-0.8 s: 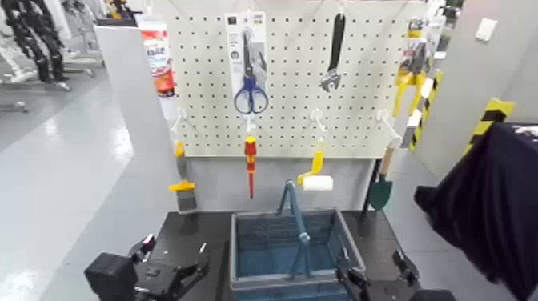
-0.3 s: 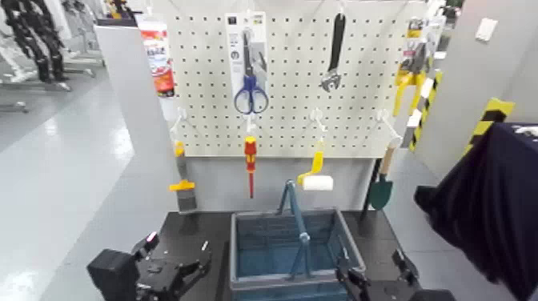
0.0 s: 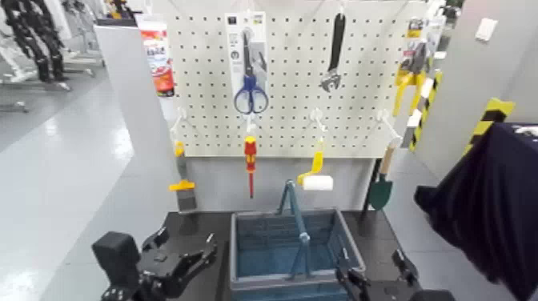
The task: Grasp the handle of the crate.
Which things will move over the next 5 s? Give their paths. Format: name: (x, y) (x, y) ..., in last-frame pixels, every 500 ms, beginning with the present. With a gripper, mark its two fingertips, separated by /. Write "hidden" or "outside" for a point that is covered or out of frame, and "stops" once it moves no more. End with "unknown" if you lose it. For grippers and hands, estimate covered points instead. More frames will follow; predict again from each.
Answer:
robot's left gripper: (168, 229)/(215, 234) (192, 219)/(229, 214) (227, 216)/(252, 206) (254, 217)/(269, 201) (275, 218)/(282, 196) (286, 219)/(289, 192) (297, 216)/(297, 185) (307, 214)/(307, 187) (314, 207)/(314, 199) (315, 210)/(315, 209) (317, 214)/(317, 213)
robot's right gripper: (344, 257)/(399, 259) (344, 258)/(399, 259) (344, 258)/(400, 260) (343, 259)/(398, 261) (341, 259)/(396, 261) (337, 257)/(392, 258) (334, 253)/(388, 254) (334, 251)/(388, 252) (337, 250)/(392, 252) (339, 251)/(394, 253) (340, 253)/(395, 255)

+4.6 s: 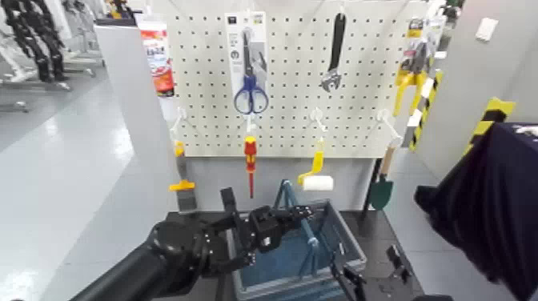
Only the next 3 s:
blue-grey crate with handle: (295, 249) (296, 254) (297, 259) (297, 264) (289, 271) (283, 276) (280, 278)
robot's left gripper: (315, 211)/(315, 210) (317, 215)/(317, 214) (318, 220)/(318, 219) (317, 227)/(317, 226) (317, 238)/(317, 237) (308, 249)/(308, 248) (308, 251)/(308, 250)

